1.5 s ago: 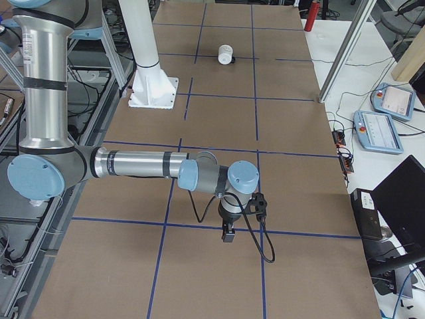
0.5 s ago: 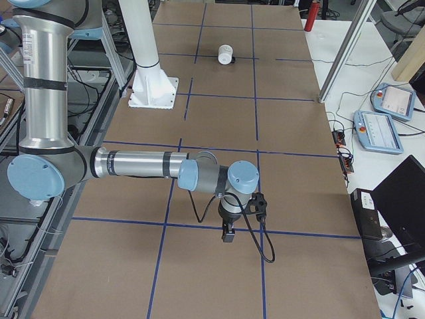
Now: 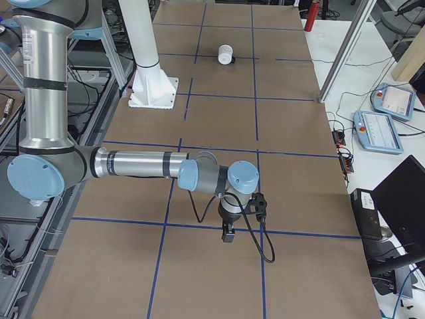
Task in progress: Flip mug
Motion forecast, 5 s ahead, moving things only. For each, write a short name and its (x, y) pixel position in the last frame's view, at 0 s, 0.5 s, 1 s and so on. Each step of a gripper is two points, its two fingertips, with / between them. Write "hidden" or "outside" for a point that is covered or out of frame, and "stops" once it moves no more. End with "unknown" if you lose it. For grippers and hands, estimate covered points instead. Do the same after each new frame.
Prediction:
white mug: (226, 54) (226, 54) (226, 54) (226, 54) (226, 54) (226, 54) (225, 55) (223, 58) (223, 62) (220, 67) (217, 74)
left gripper: outside outside outside (227, 41)/(227, 39) (226, 44)/(226, 43) (224, 47)/(224, 47) (221, 50)/(222, 50) (220, 53)/(220, 52) (221, 58)/(221, 56) (219, 65)/(220, 63) (216, 75)/(217, 73)

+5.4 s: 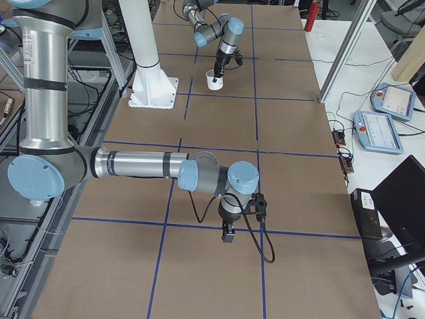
white mug: (214, 80) (216, 84) (217, 88) stops
left gripper: (214, 82)/(215, 80) (214, 86)/(216, 84) (215, 90)/(216, 88) (219, 85)/(220, 83) (226, 73)/(227, 71) (234, 57)/(234, 54) (242, 32)/(242, 30) (246, 20)/(246, 18) outside outside outside

